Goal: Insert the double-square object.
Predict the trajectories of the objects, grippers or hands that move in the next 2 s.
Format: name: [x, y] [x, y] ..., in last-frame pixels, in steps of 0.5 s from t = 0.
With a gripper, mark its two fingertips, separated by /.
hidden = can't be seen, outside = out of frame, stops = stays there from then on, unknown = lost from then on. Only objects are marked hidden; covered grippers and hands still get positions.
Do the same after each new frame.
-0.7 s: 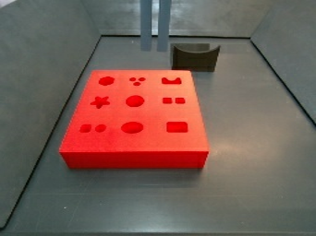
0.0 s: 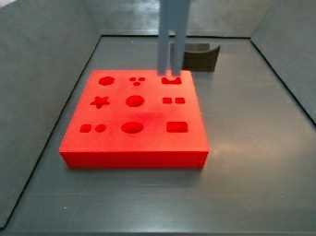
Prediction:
blue-grey double-square peg: [174, 29] [176, 45] [178, 58] [178, 61] [176, 74]
robot gripper: outside outside [164, 44]/[195, 45] [164, 49]/[195, 49] [162, 64]/[193, 65]

